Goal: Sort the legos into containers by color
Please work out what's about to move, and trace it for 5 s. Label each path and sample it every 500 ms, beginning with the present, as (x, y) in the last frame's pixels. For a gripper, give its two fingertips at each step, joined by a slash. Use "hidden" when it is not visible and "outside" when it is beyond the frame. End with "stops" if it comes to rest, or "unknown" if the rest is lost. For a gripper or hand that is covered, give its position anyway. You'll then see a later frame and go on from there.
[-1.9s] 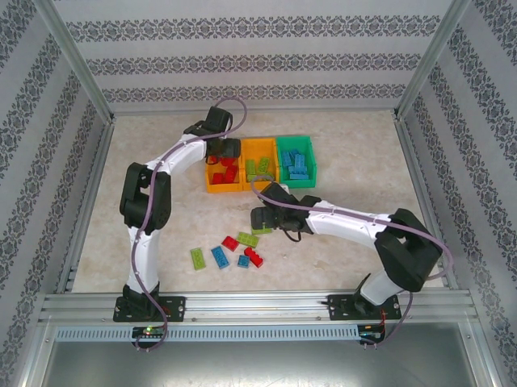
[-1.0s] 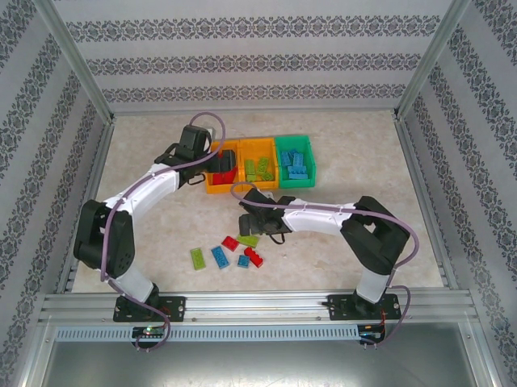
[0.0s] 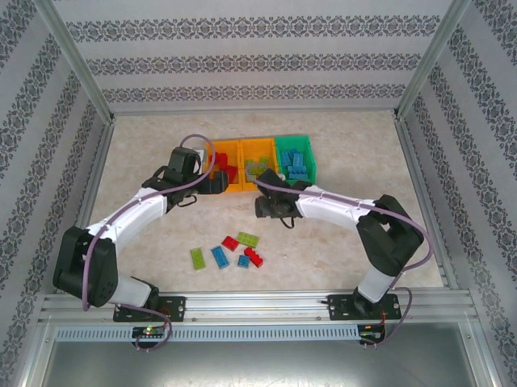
lime green lego brick: (198, 258) (198, 258) (198, 258) (198, 258) (198, 258) (198, 258) (197, 258) (203, 241) (216, 214) (247, 171) (259, 163)
robot's left gripper: (197, 180)/(223, 180) (185, 198)/(213, 197) (181, 223)/(210, 221) (181, 250)/(209, 245) (181, 261)/(206, 255) (184, 260)/(202, 255) (191, 257)/(201, 254) (192, 254)/(201, 253) (208, 215)/(216, 214) (247, 163)/(255, 163) (249, 155)/(264, 155)
robot's right gripper: (263, 209)/(281, 209) (259, 164)/(276, 165) (252, 160)/(274, 161) (252, 161)/(276, 162) (255, 160)/(279, 161) (268, 164)/(293, 167) (287, 175)/(313, 178) (297, 187)/(323, 190) (295, 200)/(321, 201) (284, 214)/(310, 212) (273, 227)/(298, 222)

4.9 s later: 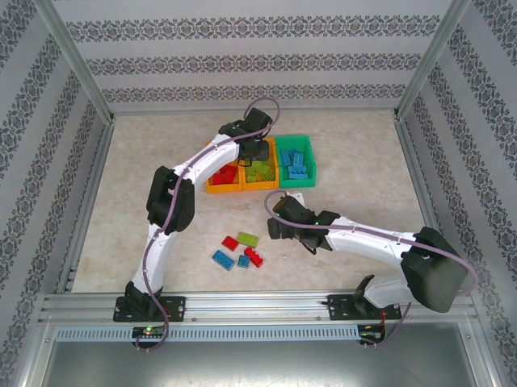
long red lego brick: (254, 257) (254, 257) (254, 257) (254, 257) (256, 246) (259, 220) (233, 157) hidden (221, 164) stops
robot's left gripper: (251, 154)/(262, 154) (241, 155)/(268, 155) (227, 163)/(255, 163) (213, 178)/(242, 178) (204, 184)/(233, 183) (184, 196)/(213, 191) (178, 208)/(206, 202) (187, 217)/(214, 213) (208, 227)/(233, 233) (213, 235)/(236, 243) (212, 241)/(236, 250)
robot's right gripper: (275, 225)/(301, 221) (260, 245)/(280, 234) (254, 261)/(269, 249) (254, 266)/(267, 255) (258, 261)/(263, 256) (259, 229)/(265, 226) (232, 166)/(237, 166) (217, 158)/(231, 160) (221, 160)/(239, 162) (238, 161)/(257, 164) (244, 164)/(262, 167)

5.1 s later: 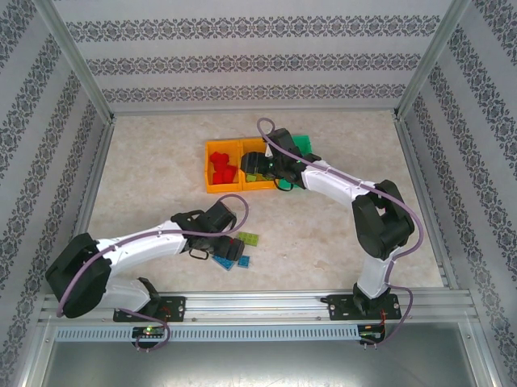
long blue lego brick: (223, 260) hidden hidden hidden hidden hidden hidden hidden (301, 156) stops
robot's left gripper: (213, 242)/(237, 251) (214, 249)/(238, 263) (213, 252)/(235, 265) (214, 255)/(234, 267) (215, 255)/(230, 264) (238, 209)/(255, 218) (284, 155)/(299, 160) (277, 155)/(302, 159) (255, 155)/(282, 160) (216, 182)/(243, 185) (197, 189)/(226, 190)
robot's right gripper: (245, 164)/(263, 168) (247, 163)/(265, 167) (255, 163)/(273, 167) (261, 163)/(279, 167) (266, 165)/(284, 169) (298, 185)/(318, 190) (305, 211)/(325, 217) (288, 224)/(310, 225) (256, 248)/(275, 236) (239, 267)/(253, 249) (243, 264)/(250, 254)

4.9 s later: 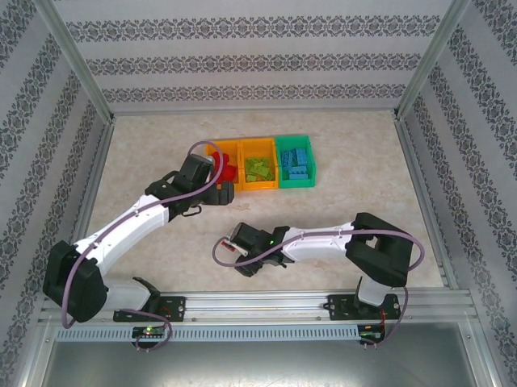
lime green lego brick: hidden hidden (248, 239) (248, 239) (248, 239) (248, 239) (248, 239) (248, 239) (254, 199) (259, 159) hidden
robot's left gripper: (199, 189)/(228, 191) (191, 193)/(220, 193) (188, 206)/(217, 208) (188, 210)/(217, 212) (187, 210)/(216, 212) (183, 213)/(211, 214) (178, 215)/(207, 217) stops
robot's right gripper: (242, 266)/(251, 254) (246, 253)/(252, 246) (289, 164)/(297, 163) (293, 157)/(302, 158) (278, 164)/(302, 160) (250, 234)/(260, 212) (249, 252)/(257, 230) (250, 246)/(254, 235) (254, 212)/(259, 205) (258, 161)/(265, 159) (253, 160)/(272, 158)

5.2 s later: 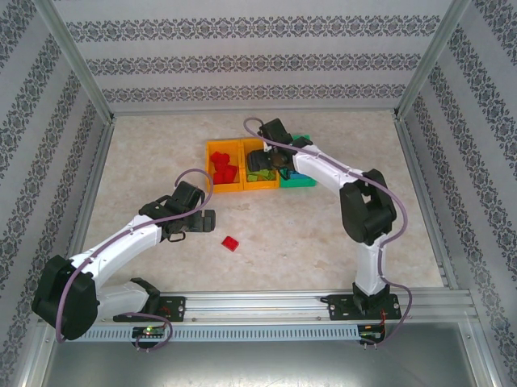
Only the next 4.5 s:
square red lego brick: (230, 243) (230, 243) hidden hidden hidden hidden hidden (225, 164) stops
robot's left gripper: (179, 219)/(208, 220) (175, 221)/(204, 220) (167, 227)/(196, 223) (167, 227)/(196, 223) (167, 225)/(196, 221) (169, 224)/(198, 221) (170, 224)/(199, 220) (163, 211)/(192, 209) (156, 190)/(185, 194) (156, 184)/(184, 188)
robot's right gripper: (253, 164)/(273, 161) (237, 228)/(254, 212) (227, 256)/(241, 238) (227, 246)/(233, 239) (229, 199)/(236, 194) (226, 163)/(233, 161) (216, 161)/(239, 158) (274, 157)/(304, 150) (345, 181)/(375, 184) (338, 178)/(366, 180)

